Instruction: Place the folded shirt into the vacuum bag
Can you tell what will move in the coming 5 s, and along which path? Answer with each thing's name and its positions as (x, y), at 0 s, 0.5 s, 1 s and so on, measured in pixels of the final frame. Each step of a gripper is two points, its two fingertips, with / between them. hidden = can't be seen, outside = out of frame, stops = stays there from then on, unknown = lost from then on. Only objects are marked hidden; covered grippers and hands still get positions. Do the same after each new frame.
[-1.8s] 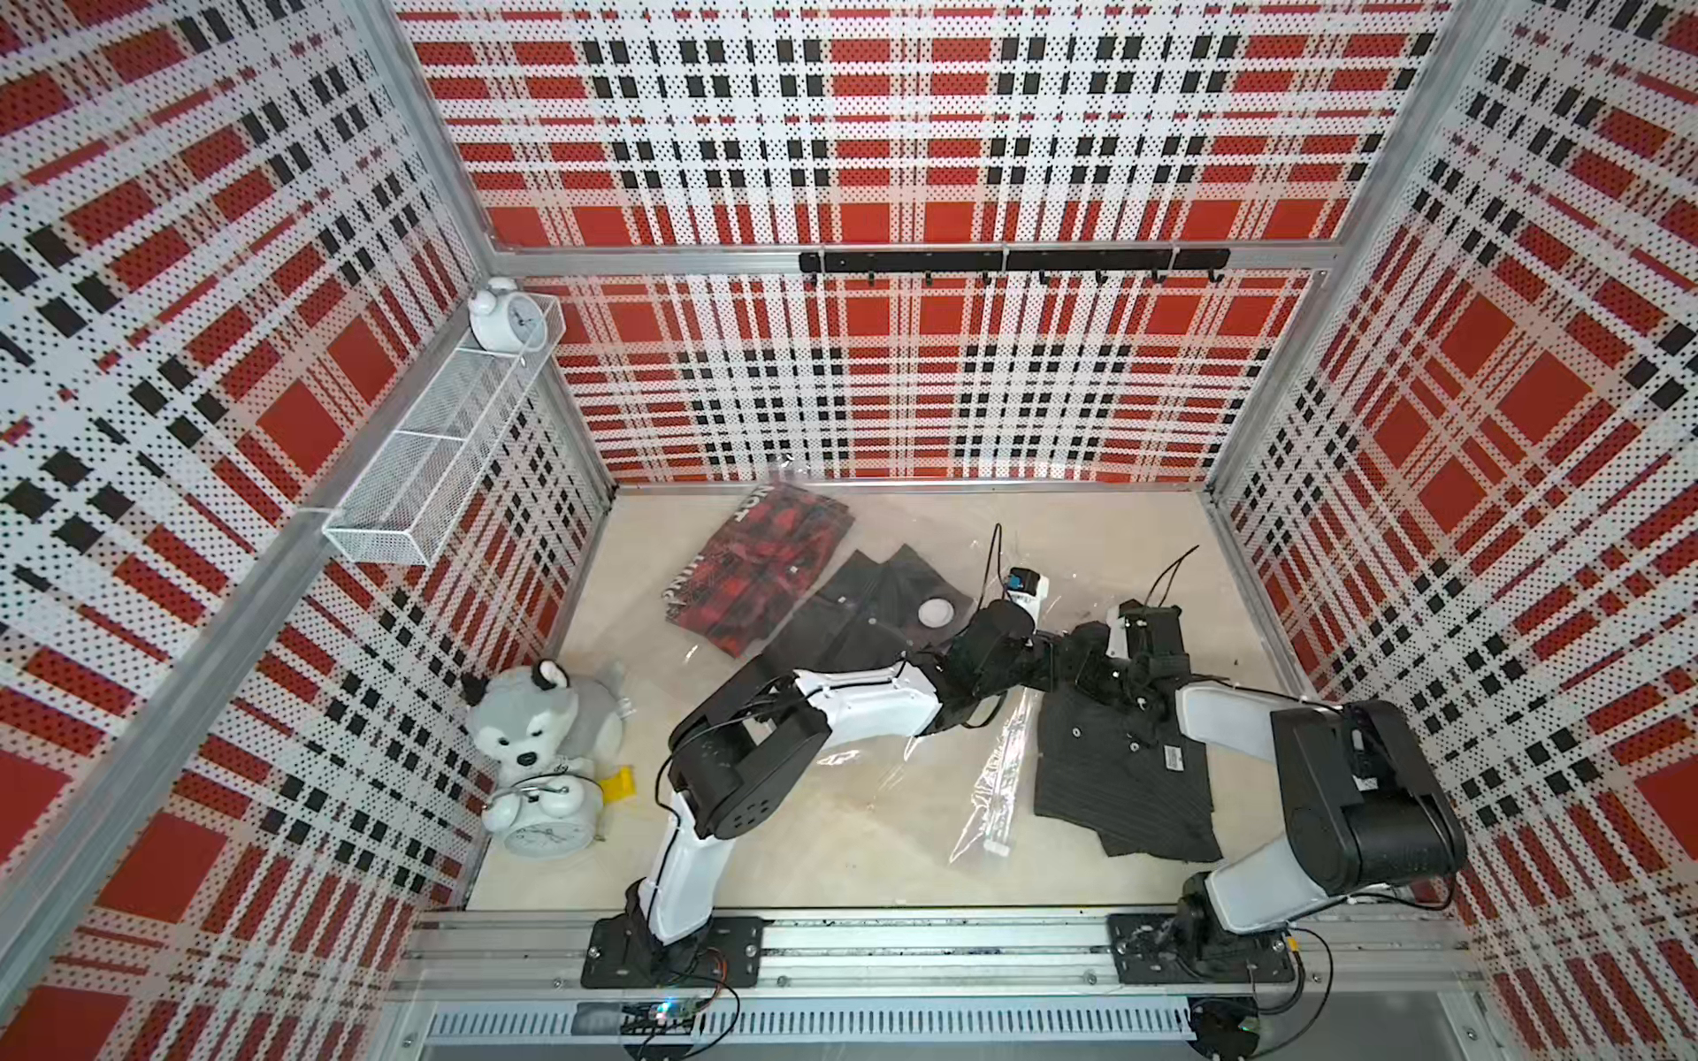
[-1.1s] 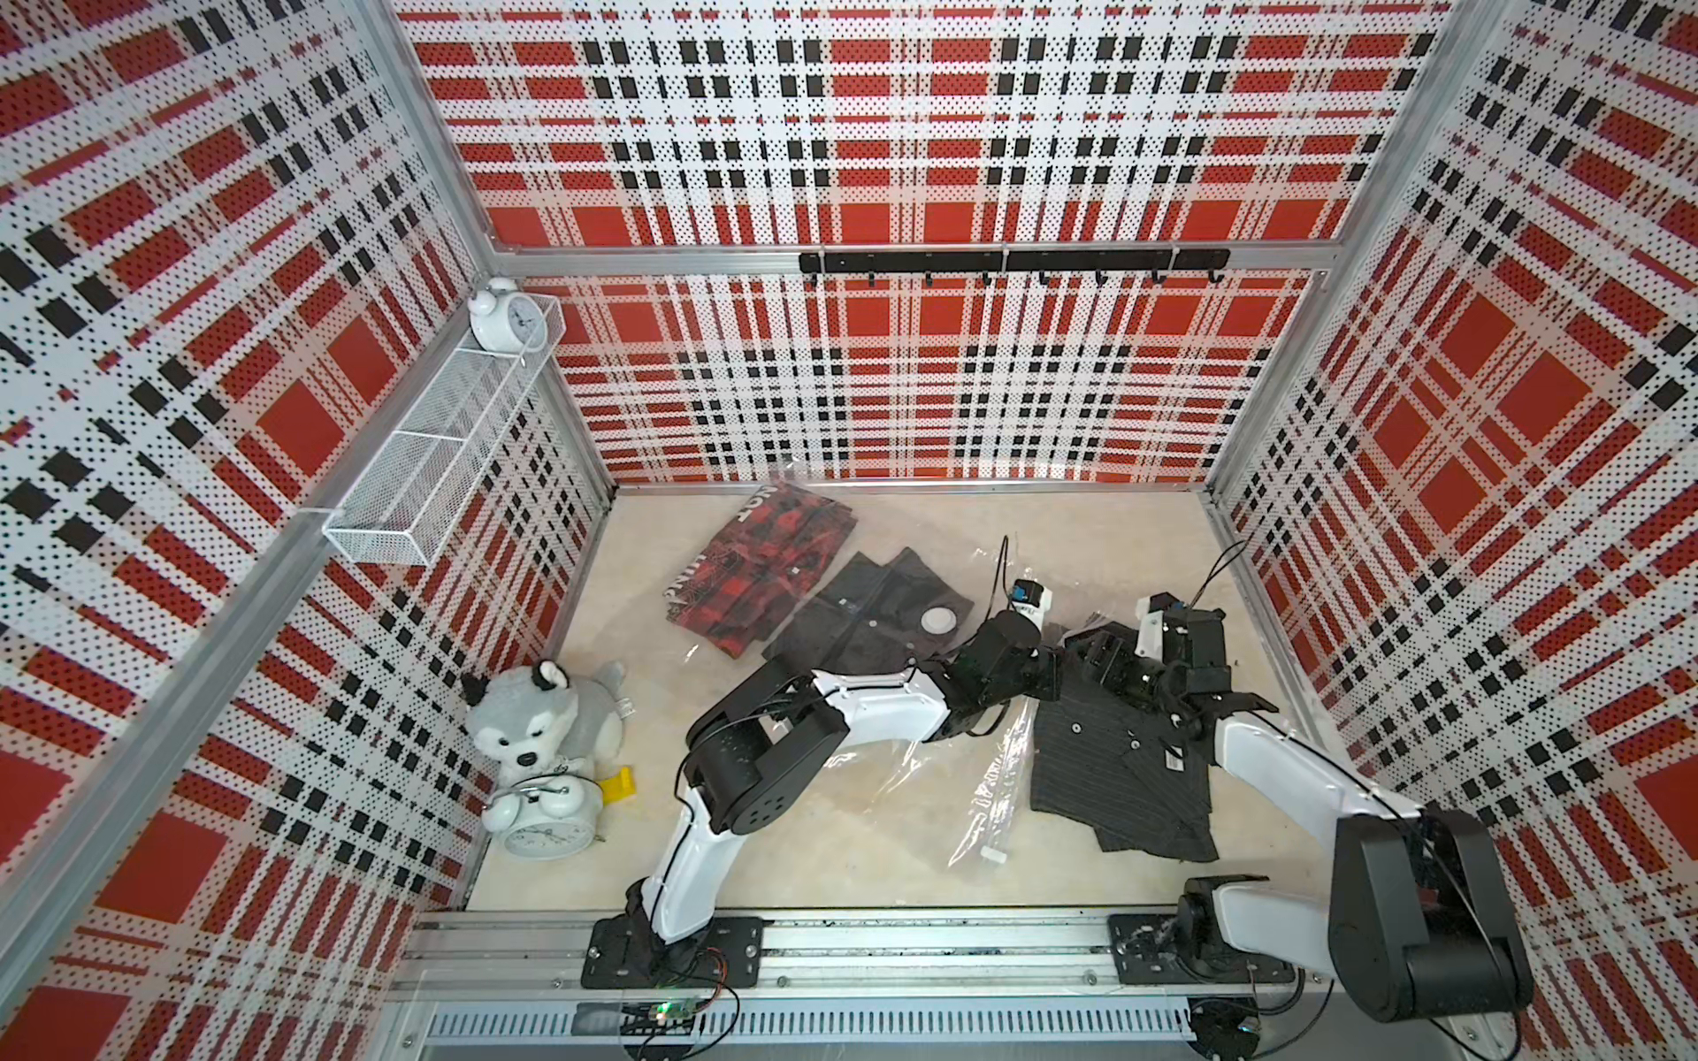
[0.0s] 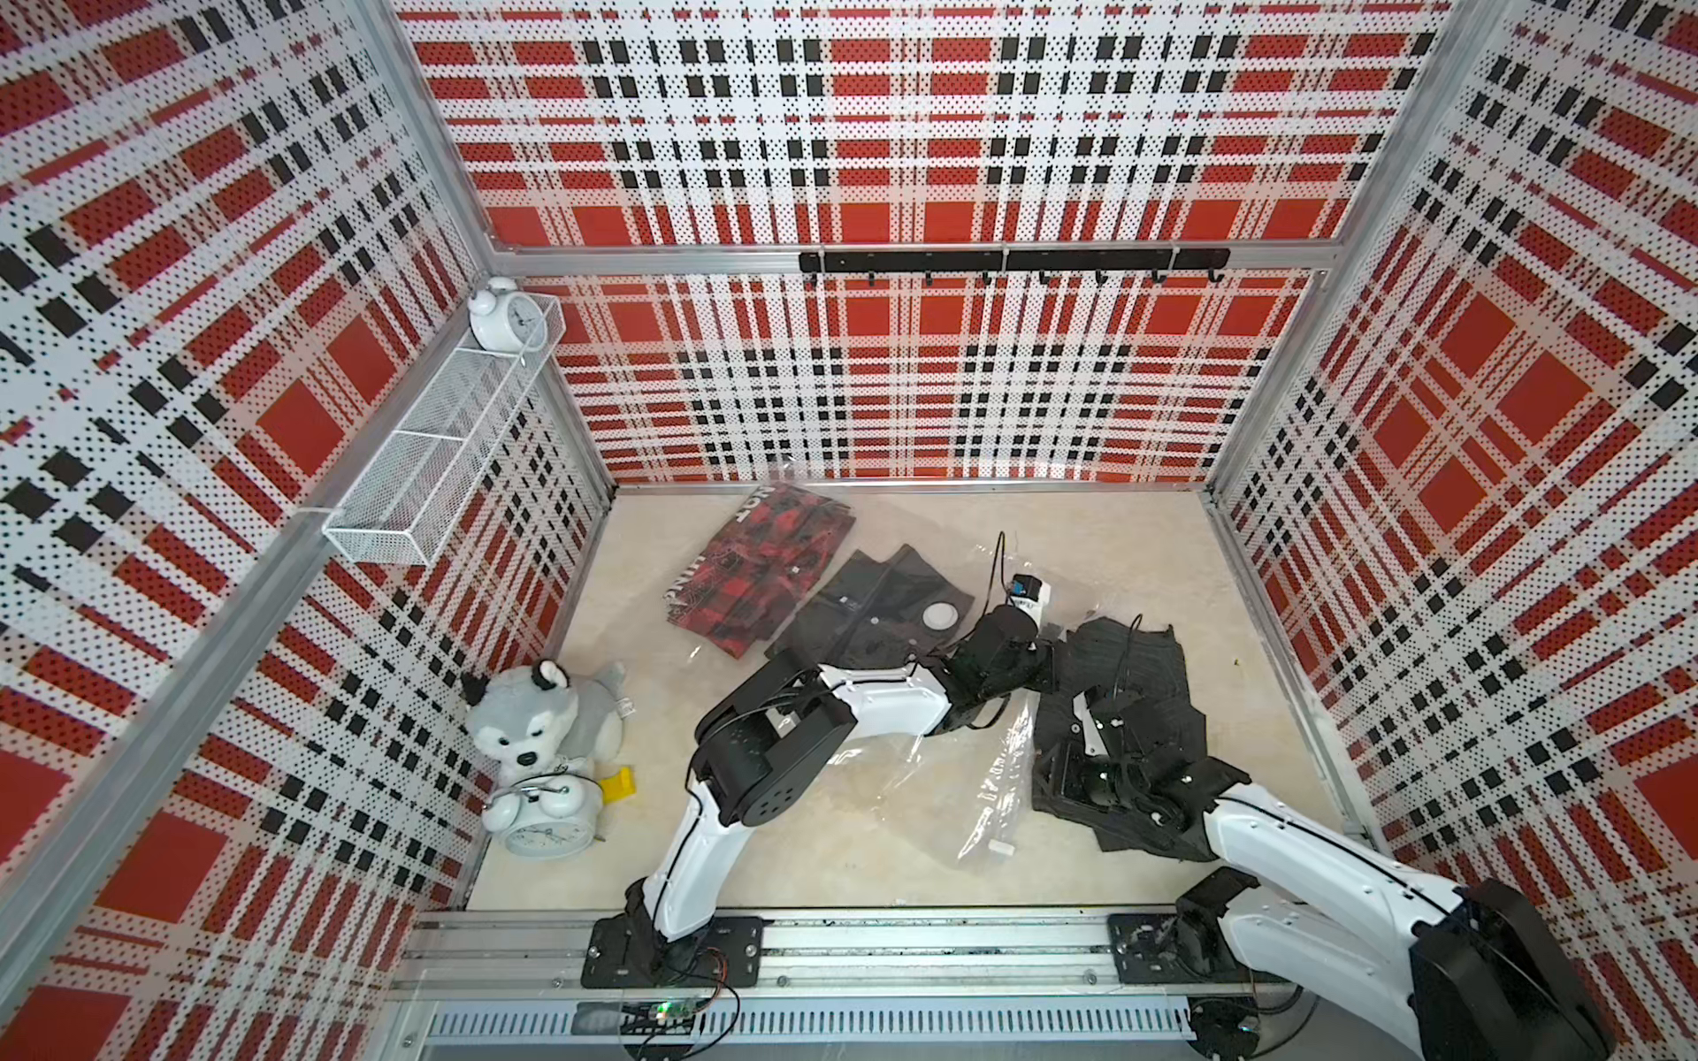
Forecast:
dark folded shirt with white tag: (1122, 743) (1117, 740) (1104, 737) (1104, 736) (1104, 735) (1098, 733) (1090, 729) (1081, 725) (1070, 719) (1053, 719) (1049, 723)
robot's left gripper: (1064, 648)/(1065, 649) (1065, 651)/(1068, 651) (1058, 657)/(1060, 658) (1076, 630)/(1078, 630) (1074, 642)/(1077, 642) (1077, 638)/(1079, 639) (1079, 640)/(1080, 640) (1076, 635)/(1077, 635) (1051, 613)/(1052, 613) (1054, 616)/(1056, 617) (1053, 628)/(1055, 628)
robot's right gripper: (1033, 772)/(1055, 779) (1037, 753)/(1039, 753) (1004, 734)/(1025, 741) (1082, 682)/(1126, 708) (1154, 654)/(1189, 692) (1152, 668)/(1162, 678) (1121, 648)/(1124, 650) (1091, 631)/(1115, 654) (1112, 695)/(1149, 727) (1088, 746)/(1096, 753) (1094, 717)/(1137, 751)

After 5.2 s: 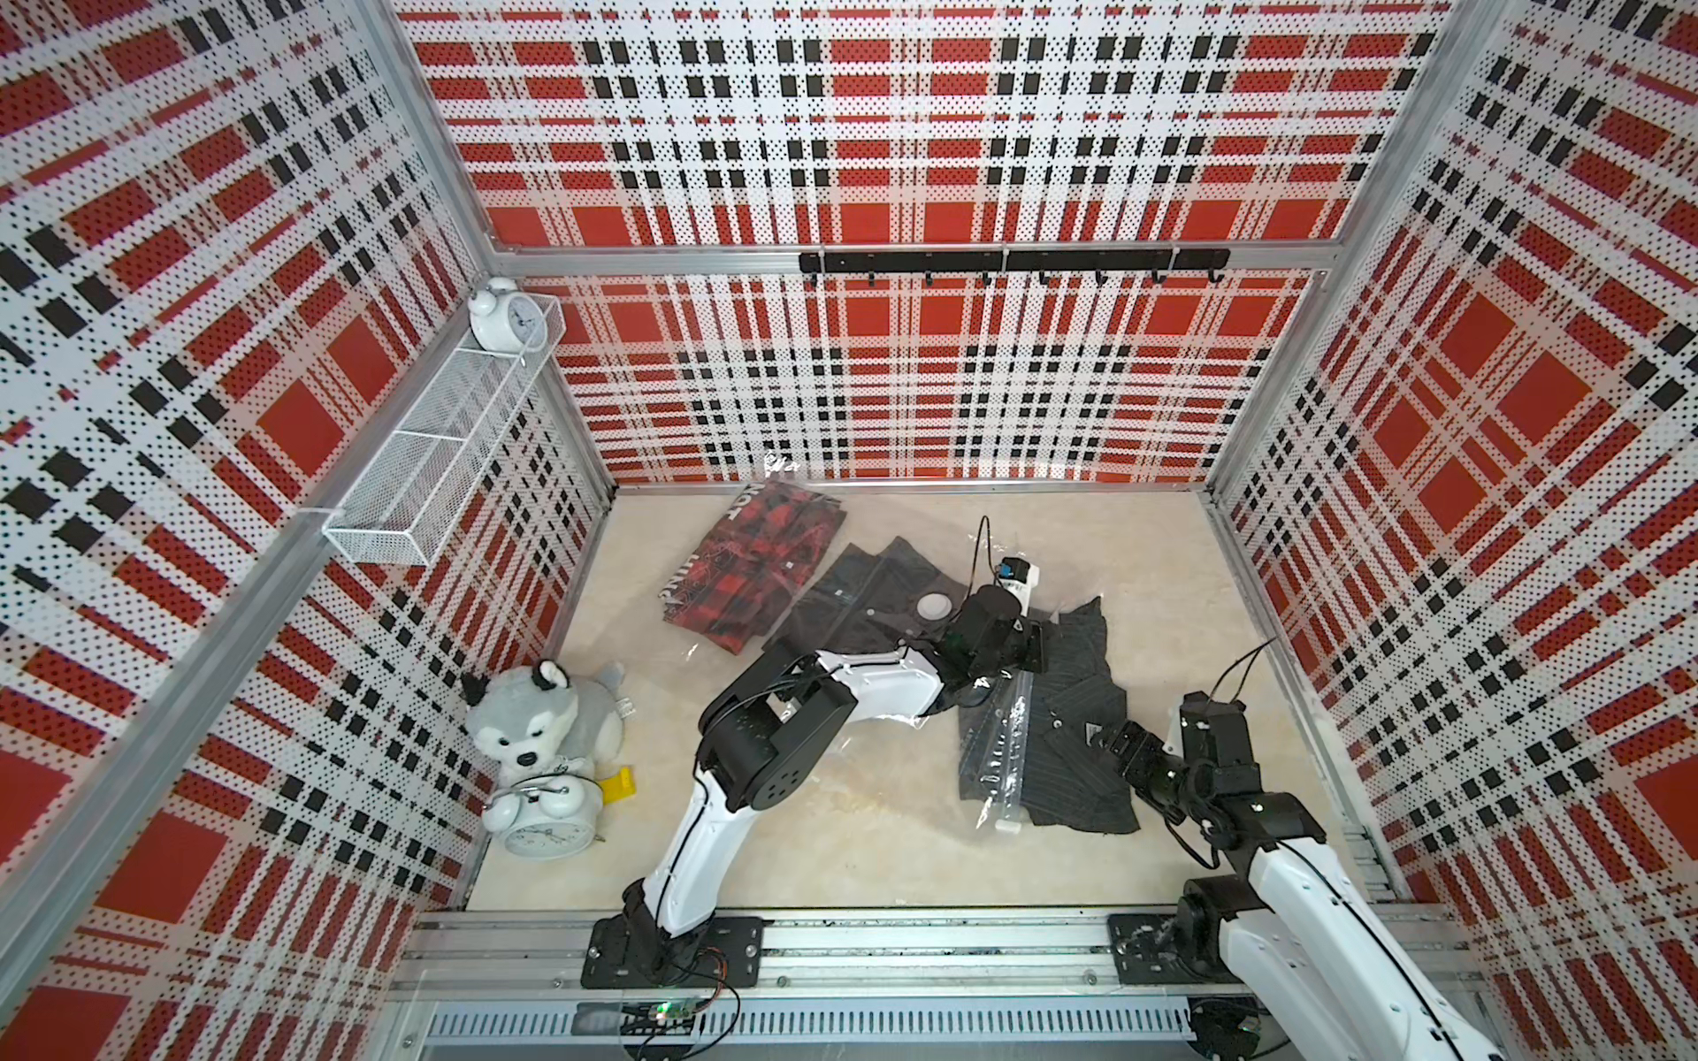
dark folded shirt with white tag: (1048, 724) (1041, 719) (1033, 713) (1035, 709) (1027, 708) (1007, 708) (986, 705) (976, 704) (979, 706) (976, 698) (974, 692)
robot's right gripper: (1093, 740)/(1136, 775) (1087, 761)/(1092, 766) (1066, 723)/(1070, 727) (1085, 724)/(1088, 728) (1057, 721)/(1060, 725) (1037, 729)/(1041, 733) (1016, 730)/(1019, 734) (994, 735)/(1001, 746) (1017, 728)/(1039, 750) (1013, 733)/(1022, 740) (994, 708)/(1014, 722)

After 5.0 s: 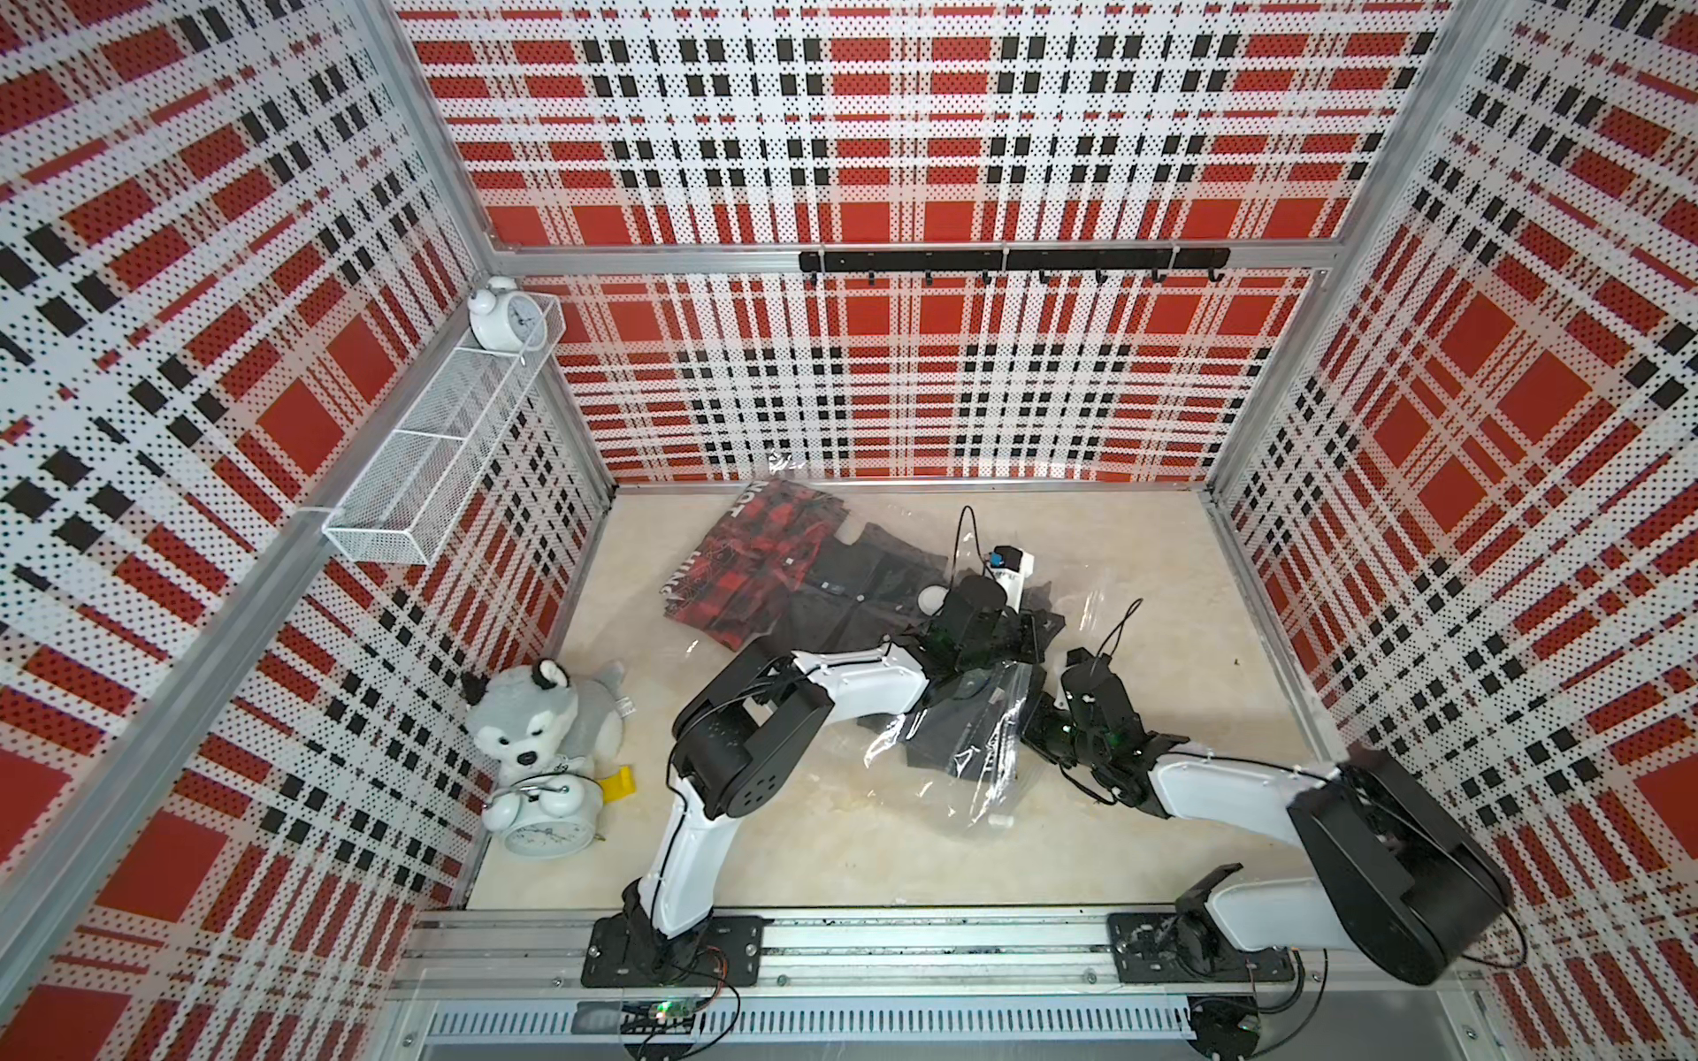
robot's left gripper: (1061, 623)/(1063, 623) (1060, 620)/(1062, 620) (1062, 622)/(1063, 623) (1065, 618)/(1067, 619) (1067, 607)/(1069, 607) (1081, 618)/(1083, 618) (1096, 651)/(1125, 655) (1045, 636)/(1080, 640) (982, 662)/(1015, 664) (948, 637)/(982, 637) (955, 652)/(989, 652)
robot's right gripper: (994, 708)/(1014, 722) (1040, 690)/(1066, 710) (1019, 688)/(1033, 698) (998, 663)/(1007, 671) (1017, 692)/(1029, 704) (1082, 670)/(1103, 692) (1099, 681)/(1120, 705) (1119, 652)/(1142, 676) (1034, 632)/(1059, 647) (1031, 700)/(1062, 716) (1015, 686)/(1047, 699)

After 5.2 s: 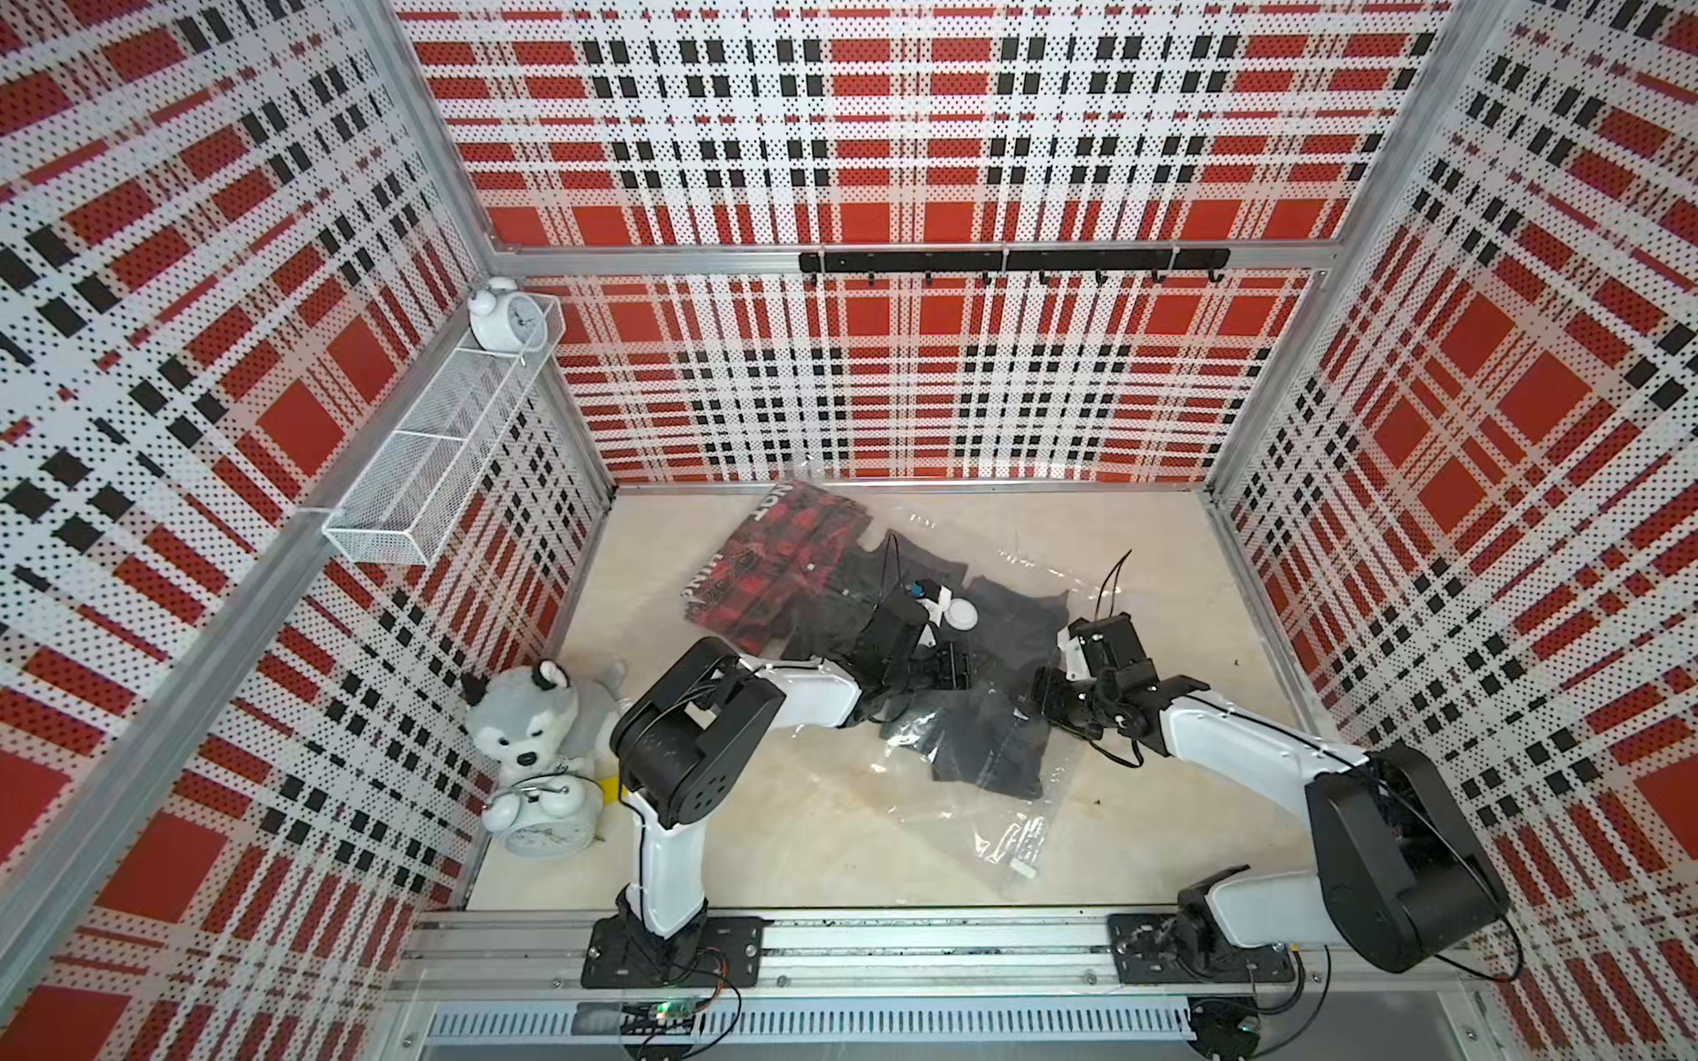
robot's left gripper: (956, 660)/(991, 660) (953, 639)/(987, 636) (963, 638)/(1005, 642) (1057, 693)/(1105, 721) (1043, 702)/(1071, 718) (1043, 688)/(1054, 693) (1048, 684)/(1053, 686) (1043, 687)/(1068, 698) (1066, 687)/(1095, 705) (1061, 693)/(1066, 696) (1059, 678)/(1061, 679)
robot's right gripper: (1009, 698)/(1042, 711) (1001, 666)/(1034, 679) (1035, 658)/(1070, 672) (1116, 722)/(1125, 730) (1108, 732)/(1116, 740) (1087, 735)/(1095, 745) (1063, 742)/(1067, 746) (1079, 731)/(1085, 736) (1113, 726)/(1122, 734) (1099, 727)/(1106, 734) (1066, 731)/(1071, 736)

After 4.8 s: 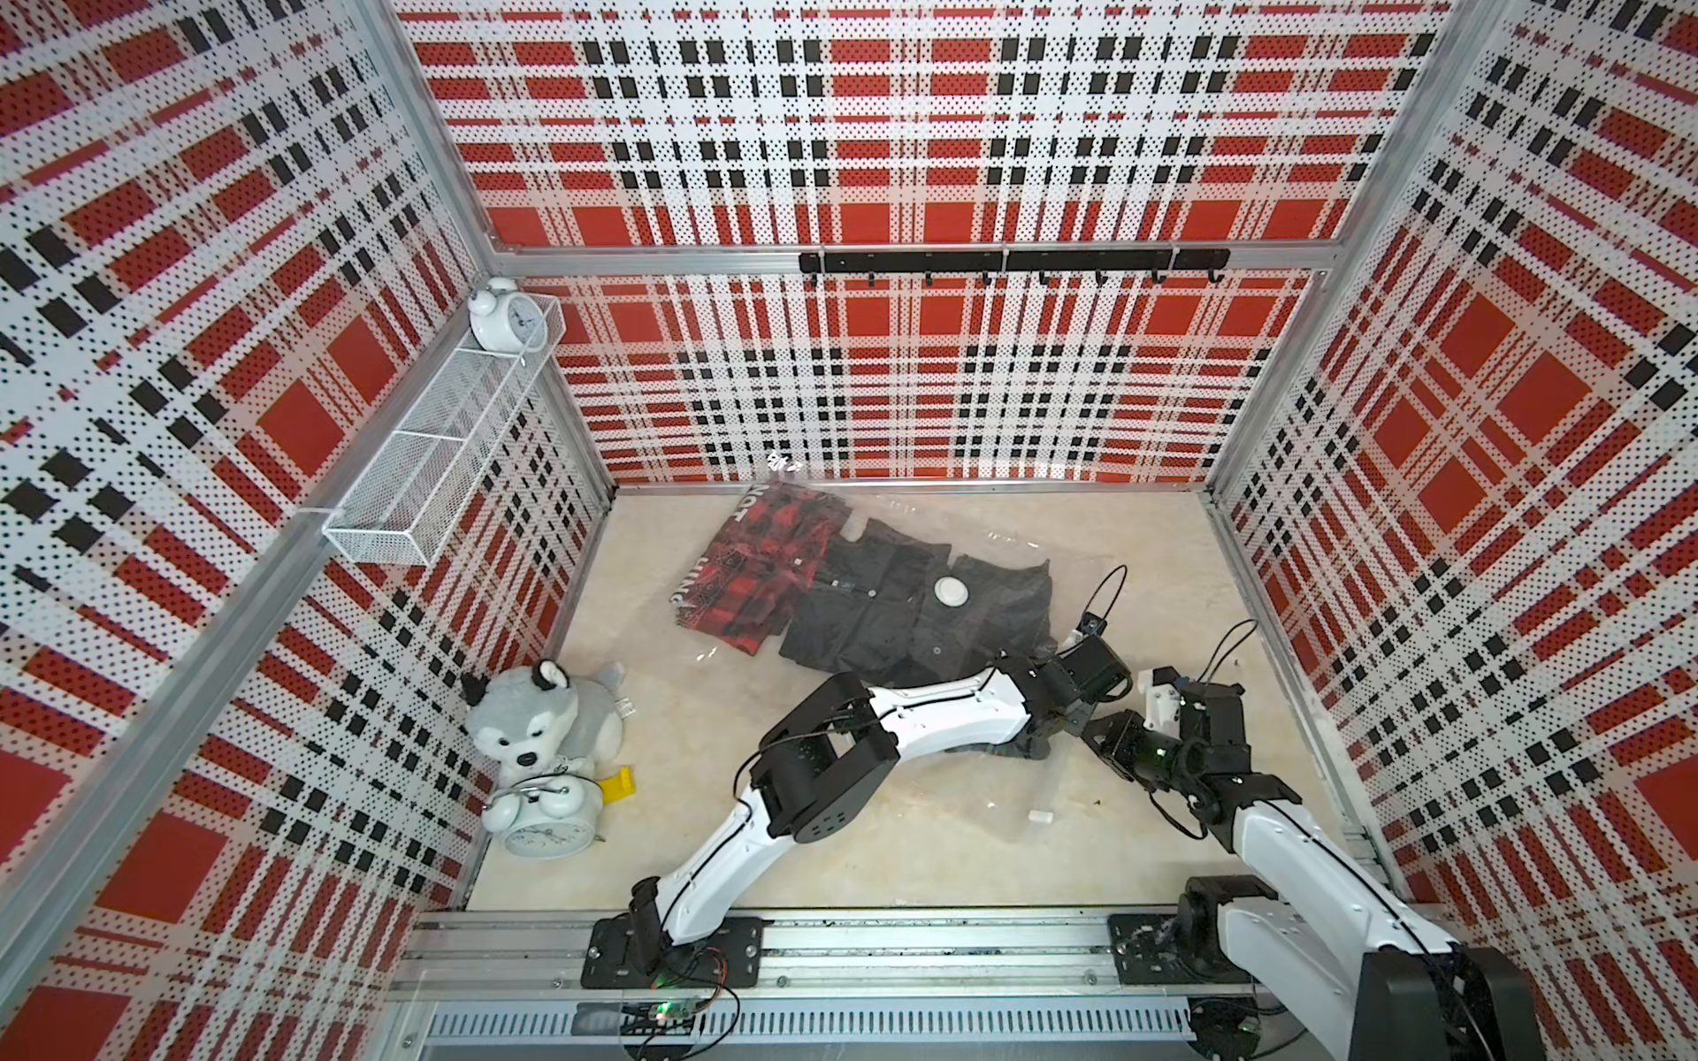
robot's left gripper: (1059, 684)/(1060, 685) (1066, 667)/(1068, 668) (1065, 671)/(1067, 672) (1062, 666)/(1064, 667) (1063, 666)/(1065, 667) (1062, 667)/(1063, 668) (1062, 668)/(1064, 669) (1065, 648)/(1066, 649) (1049, 640)/(1089, 650) (971, 693)/(1031, 706) (926, 780)/(987, 791)
robot's right gripper: (1078, 728)/(1084, 733) (1058, 732)/(1062, 736) (1065, 721)/(1069, 724) (1041, 748)/(1048, 752) (1015, 750)/(1022, 754) (1036, 742)/(1048, 751) (1013, 742)/(1019, 746) (1017, 736)/(1035, 749) (1071, 729)/(1097, 748) (1064, 755)/(1089, 774) (1056, 773)/(1085, 793)

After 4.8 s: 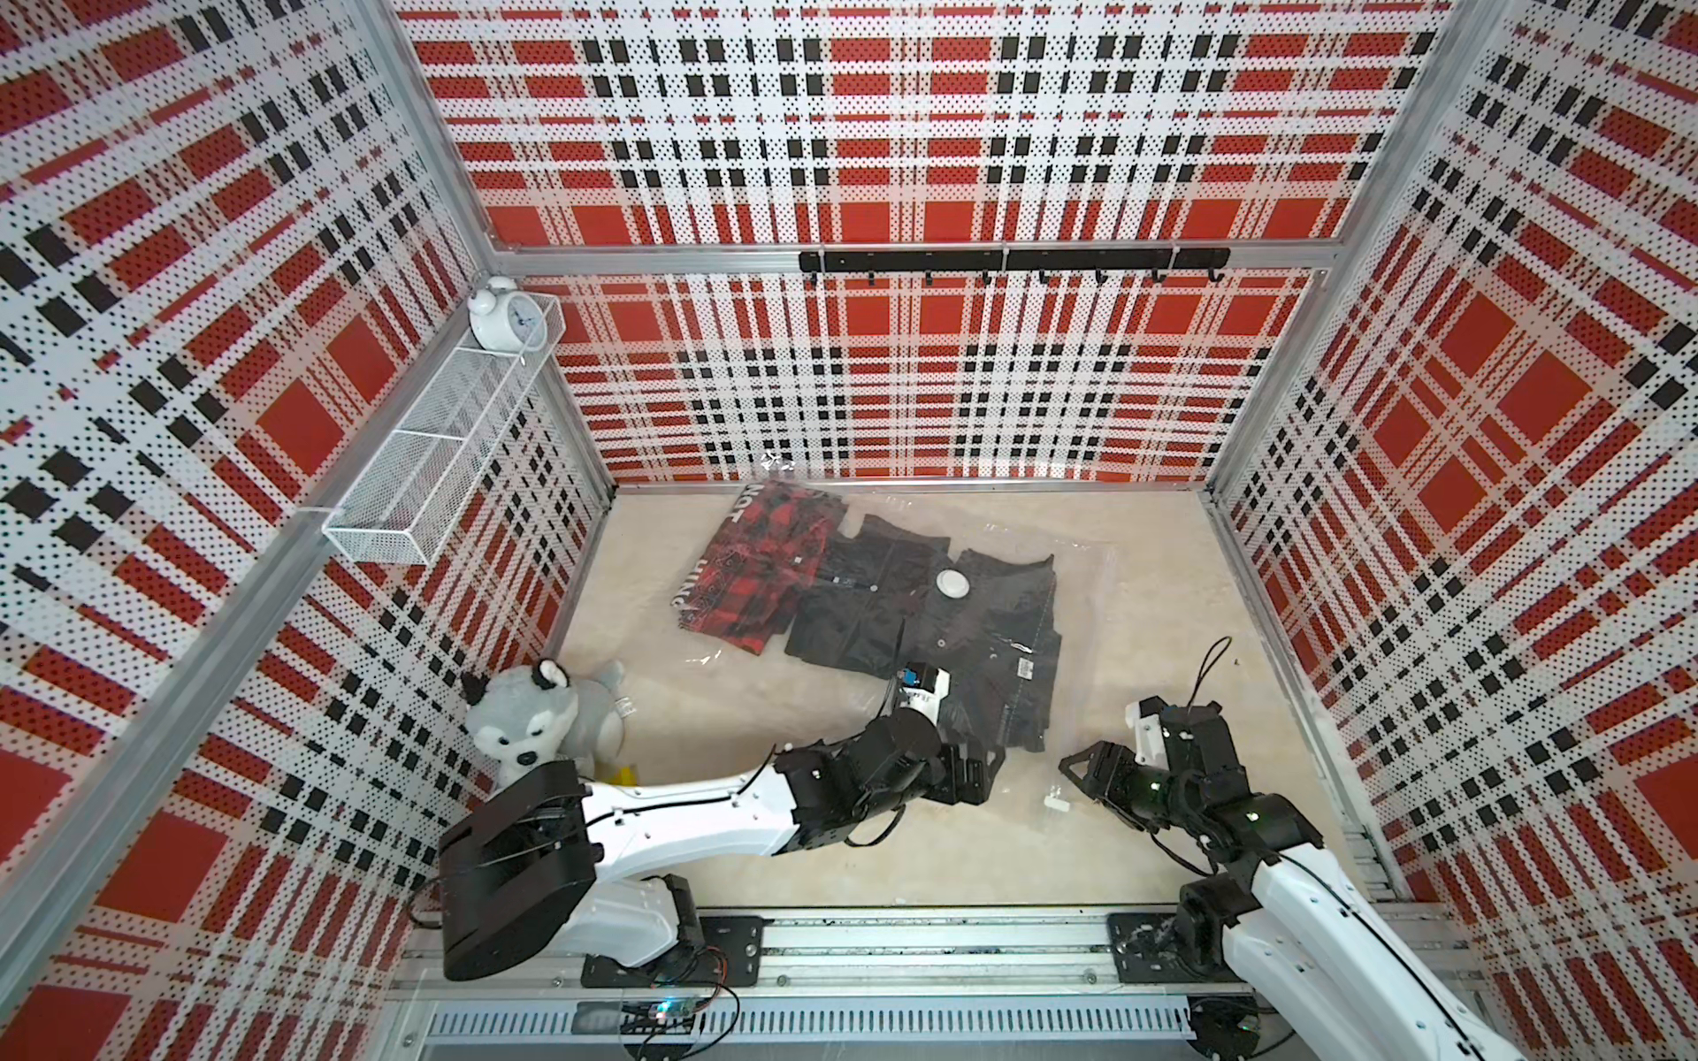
robot's left gripper: (940, 743)/(1002, 755) (944, 801)/(1004, 811) (940, 822)/(991, 827) (956, 817)/(998, 816) (986, 827)/(1008, 815) (1012, 828)/(1027, 817) (1041, 806)/(1050, 798) (1042, 803)/(1043, 803) (1037, 809)/(1037, 808) (1026, 829)/(1026, 828) (1026, 832)/(1026, 831)
robot's right gripper: (1062, 766)/(1088, 786) (1051, 764)/(1074, 780) (1036, 759)/(1049, 771) (1022, 751)/(1028, 761) (1023, 745)/(1028, 755) (1023, 744)/(1028, 754) (1023, 746)/(1028, 756) (1023, 745)/(1029, 756) (1029, 750)/(1037, 767) (1035, 777)/(1041, 788) (1030, 788)/(1038, 800)

